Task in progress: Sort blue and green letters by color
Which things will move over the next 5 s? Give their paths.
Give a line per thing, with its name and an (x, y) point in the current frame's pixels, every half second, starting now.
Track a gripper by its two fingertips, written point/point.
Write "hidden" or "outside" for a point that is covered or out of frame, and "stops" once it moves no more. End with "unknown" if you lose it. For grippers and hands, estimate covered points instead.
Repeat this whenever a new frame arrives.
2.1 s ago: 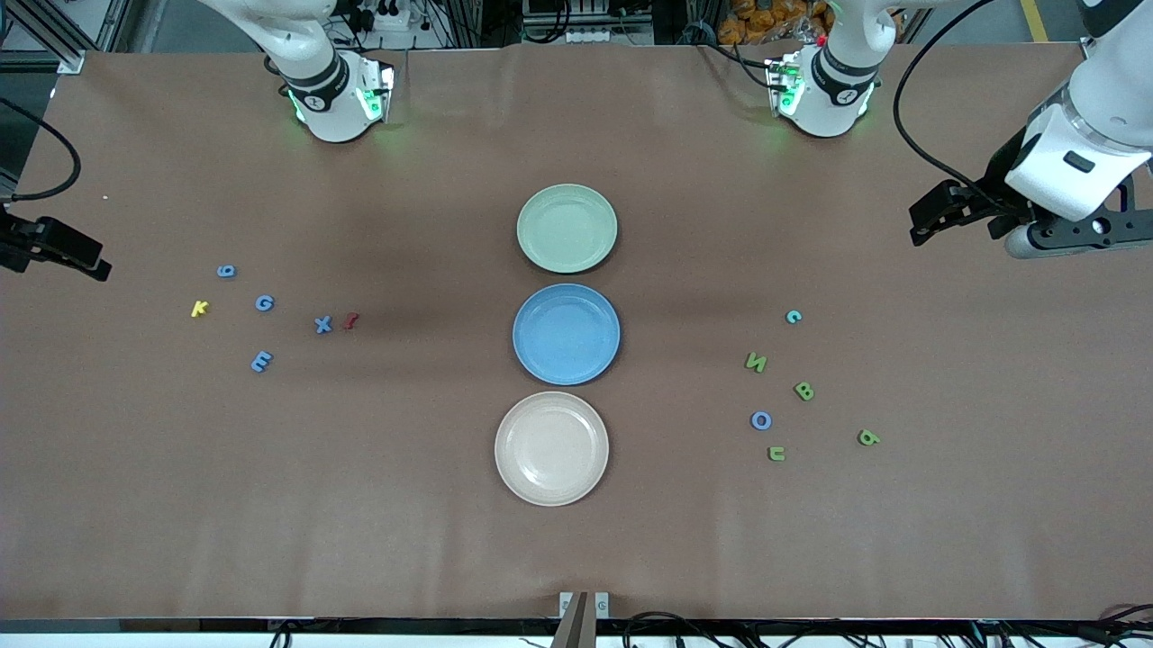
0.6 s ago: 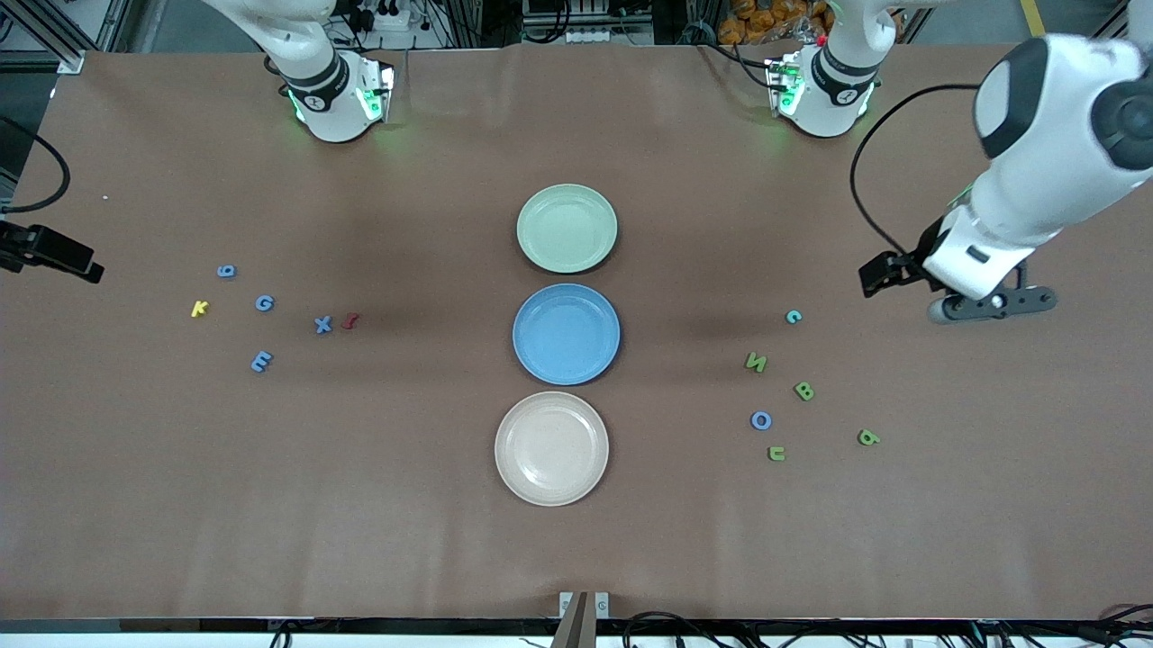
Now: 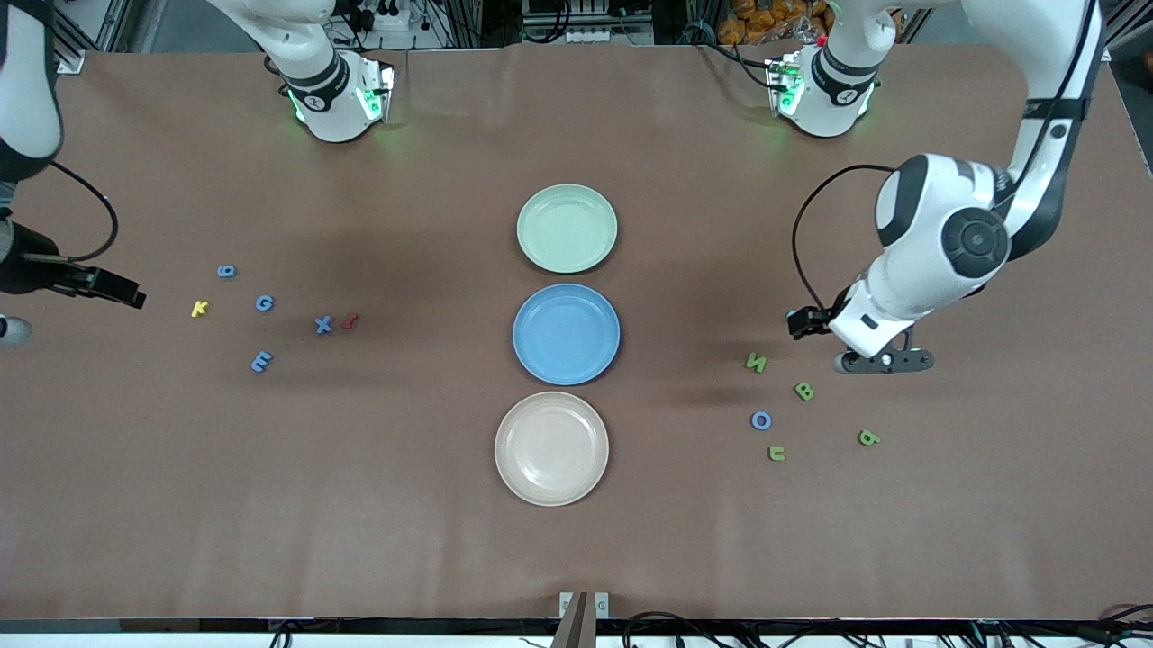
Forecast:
blue letter G: (265, 302) (265, 302) hidden hidden hidden (265, 302) (265, 302) (264, 303) (281, 310) (322, 324) (363, 338)
robot's left gripper: (796, 335)/(848, 334) (738, 343)/(784, 351) (740, 353)/(779, 366) (743, 355)/(777, 367) (745, 361)/(771, 370) (748, 365)/(763, 371) (689, 339)/(705, 344) (622, 285)/(638, 289) (581, 237)/(596, 240) (562, 213)/(584, 215) (567, 253)/(615, 255)
robot's right gripper: (80, 290)/(140, 301) (157, 305)/(205, 315) (198, 294)/(239, 305) (226, 297)/(264, 310) (232, 295)/(268, 309) (245, 289)/(280, 303) (253, 292)/(280, 304) (258, 298)/(272, 304) (257, 299)/(270, 305) (253, 314)/(269, 318) (356, 334)/(375, 335)

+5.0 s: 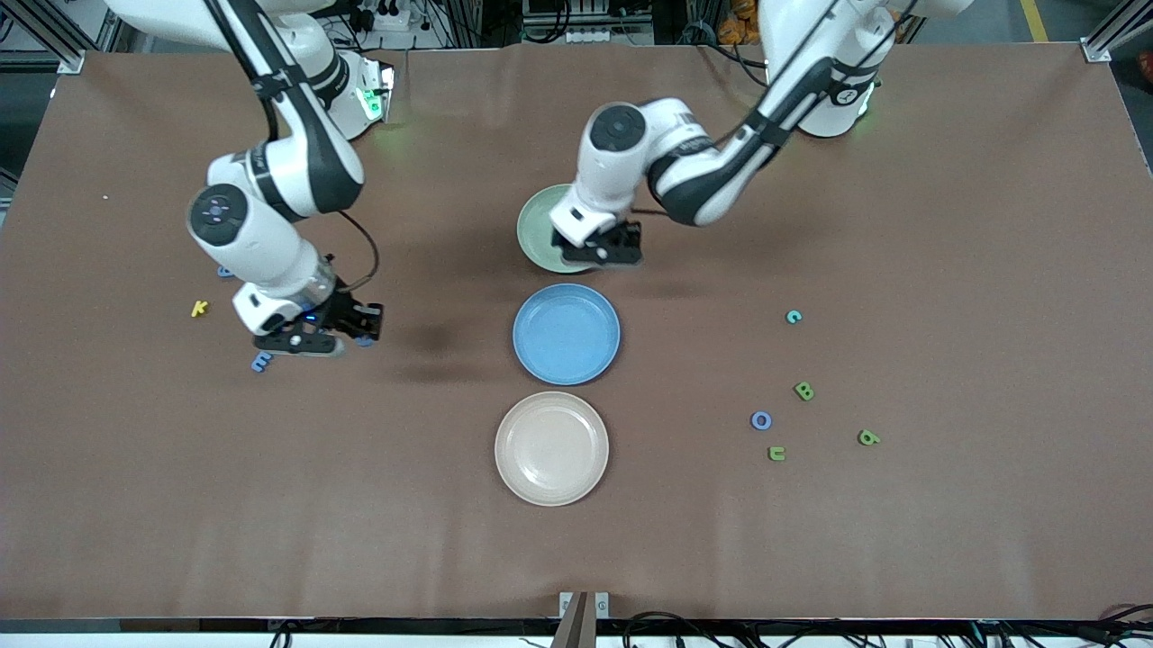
blue letter G: (364, 338) (435, 334) (506, 329) (577, 324) stops
robot's left gripper: (569, 255)/(616, 257) (656, 327)/(705, 331) (727, 367)/(774, 358) (768, 390)/(812, 375) (778, 401)/(817, 384) (787, 403)/(821, 386) (791, 399)/(811, 389) (786, 396)/(799, 390) (711, 368)/(725, 364) (613, 306)/(627, 303) (557, 241)/(570, 239)
robot's right gripper: (358, 334)/(377, 335) (482, 346)/(500, 345) (544, 320)/(561, 319) (532, 316)/(577, 317) (423, 353)/(471, 364) (263, 366)/(308, 385) (225, 343)/(263, 363) (239, 341)/(276, 359) (242, 346)/(276, 362) (244, 357)/(262, 365) (247, 361)/(258, 366)

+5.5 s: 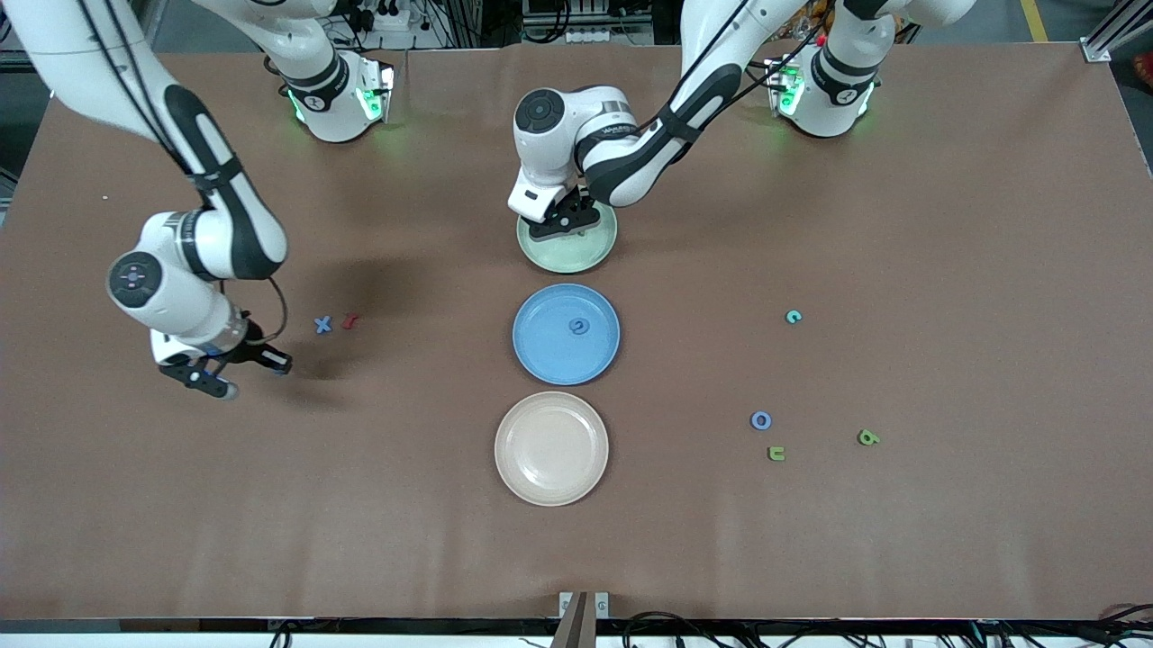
blue letter E: (279, 367) (372, 355) (465, 343) (558, 331) stops
robot's left gripper: (547, 228)/(570, 222) (568, 289)/(613, 277) (678, 368)/(727, 358) (727, 406)/(773, 398) (734, 421)/(777, 415) (762, 434)/(803, 434) (769, 443)/(808, 444) (767, 448)/(804, 450) (768, 451)/(802, 452) (770, 454)/(794, 455) (772, 456)/(786, 456)
robot's right gripper: (273, 364)/(284, 369) (399, 358)/(411, 363) (499, 338)/(511, 342) (554, 319)/(569, 325) (490, 324)/(535, 334) (369, 346)/(418, 342) (293, 347)/(341, 336) (291, 327)/(336, 313) (299, 323)/(343, 308) (299, 325)/(340, 311) (314, 327)/(331, 321)

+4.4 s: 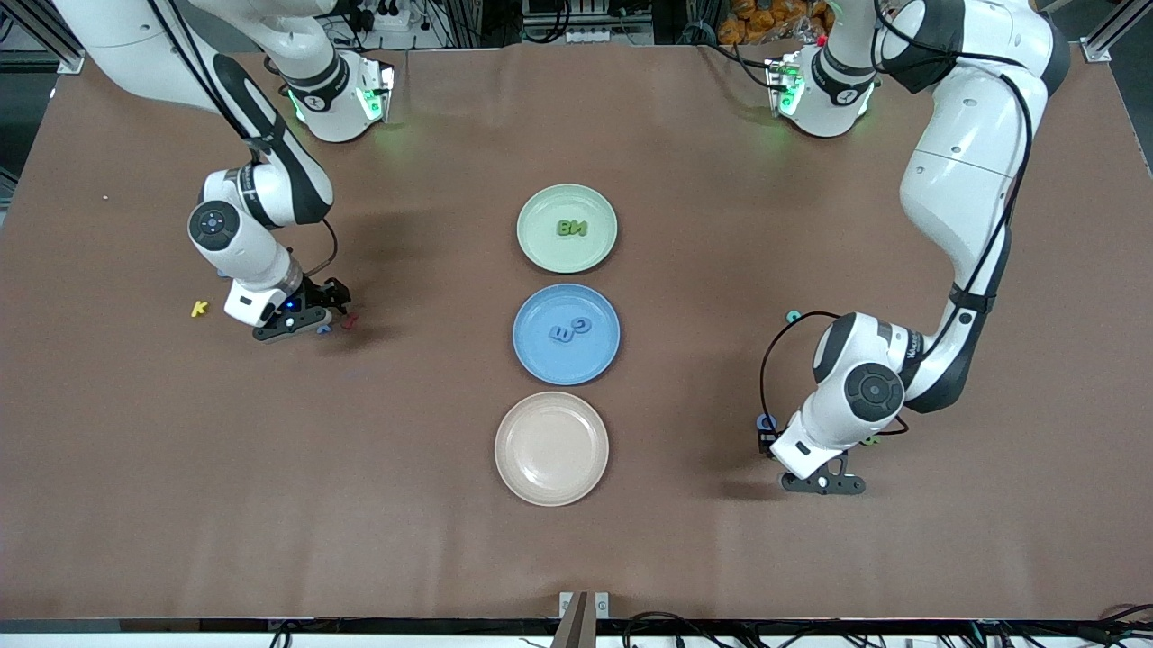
blue letter X: (322, 324) (322, 324) (324, 331) (372, 341) (419, 349) (466, 348) (512, 347) (550, 346) stops
robot's left gripper: (769, 454)/(797, 455) (772, 456)/(786, 456) (764, 438)/(779, 439) (686, 390)/(701, 389) (572, 301)/(586, 299) (565, 255)/(578, 252) (568, 230)/(580, 227) (562, 235)/(590, 228) (585, 267)/(629, 253) (675, 329)/(722, 320) (776, 364)/(826, 369)
robot's right gripper: (298, 325)/(341, 310) (313, 327)/(333, 320) (311, 331)/(325, 326) (317, 340)/(333, 337) (424, 349)/(440, 348) (491, 339)/(506, 341) (519, 335)/(535, 337) (515, 319)/(559, 329) (415, 340)/(464, 356) (280, 339)/(329, 349) (185, 295)/(235, 301)

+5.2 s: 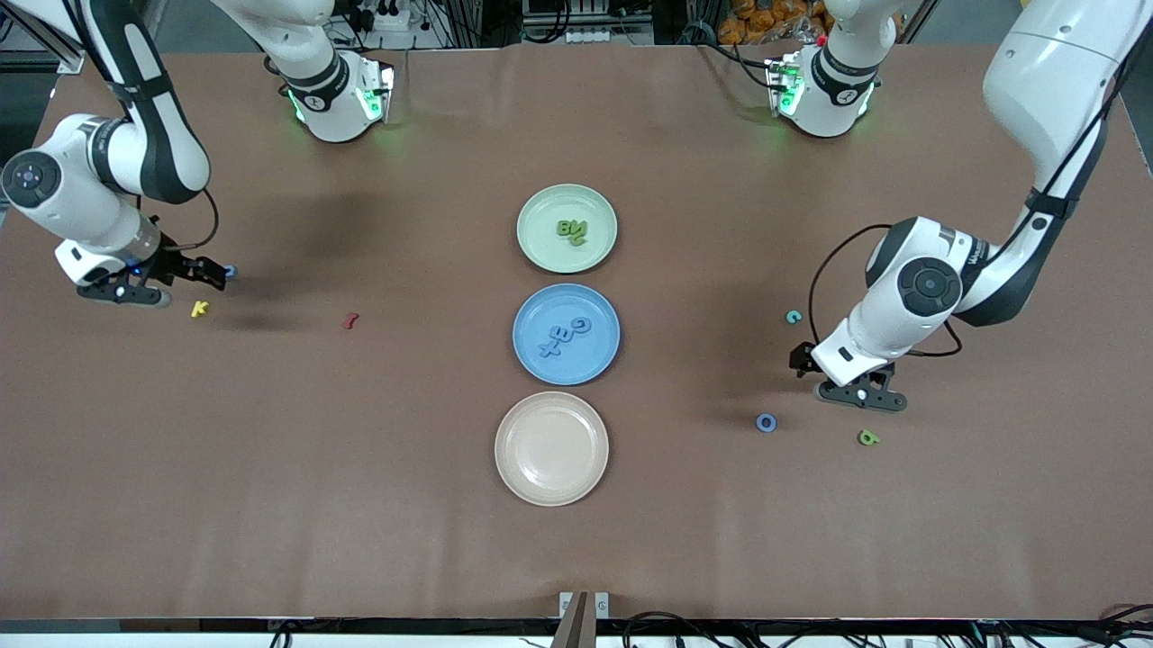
blue lowercase letter g: (227, 272) (227, 272) (227, 272) (227, 272) (227, 272) (226, 272) (226, 282) (290, 321) (388, 342) (480, 359) (544, 360)
robot's left gripper: (802, 375)/(852, 383) (823, 400)/(872, 418) (846, 414)/(893, 436) (843, 417)/(887, 439) (857, 422)/(899, 448) (853, 424)/(893, 449) (854, 427)/(891, 451) (855, 430)/(887, 450) (859, 433)/(884, 449) stops
robot's right gripper: (171, 280)/(219, 285) (178, 263)/(222, 266) (204, 272)/(245, 274) (205, 271)/(242, 274) (209, 270)/(238, 272) (216, 270)/(233, 271) (210, 277)/(226, 278) (279, 320)/(297, 321) (386, 345)/(404, 342) (472, 365)/(491, 359) (541, 357)/(561, 348)

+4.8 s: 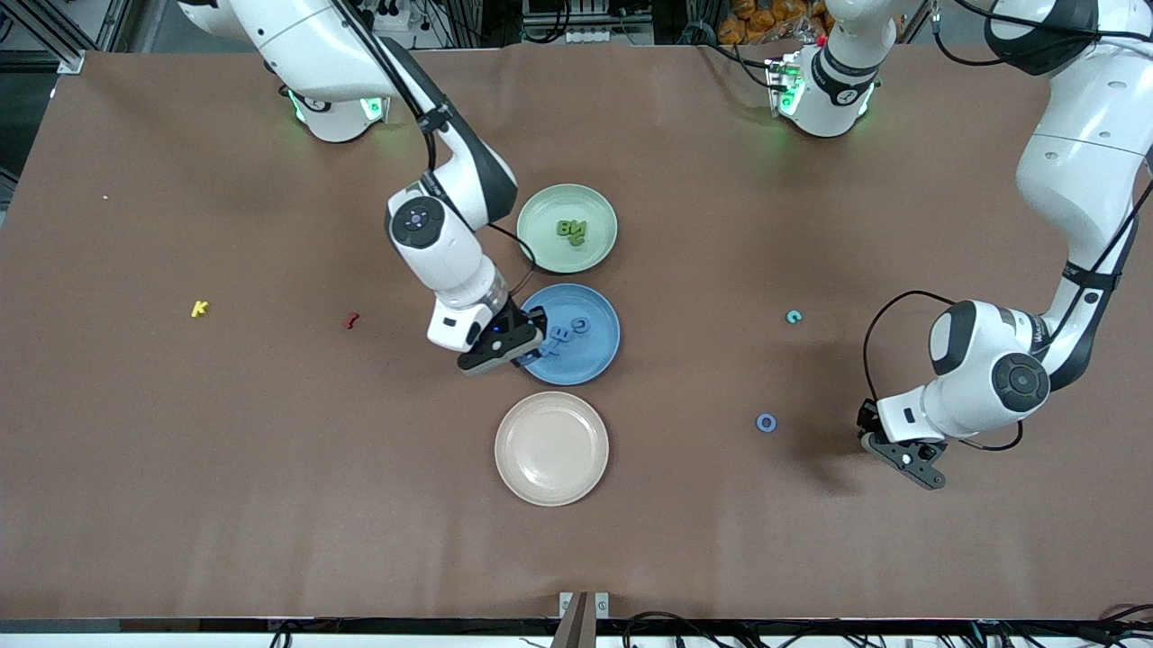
green letter P: hidden hidden (809, 414) hidden hidden hidden hidden hidden hidden hidden (560, 227)
blue lowercase letter g: (531, 356) (566, 366) stops
robot's left gripper: (863, 436)/(880, 447) (851, 429)/(868, 439) (806, 412)/(824, 419) (719, 362)/(737, 365) (631, 300)/(650, 300) (576, 251)/(593, 249) (554, 225)/(570, 222) (540, 232)/(577, 224) (530, 283)/(577, 272) (581, 350)/(634, 340) (653, 381)/(710, 376)
robot's right gripper: (520, 362)/(538, 354) (546, 349)/(584, 332) (442, 369)/(492, 357) (289, 382)/(341, 382) (174, 358)/(234, 364) (55, 292)/(126, 303) outside/(58, 252) outside/(59, 240) outside/(73, 250) outside/(77, 253) (12, 252)/(90, 262)

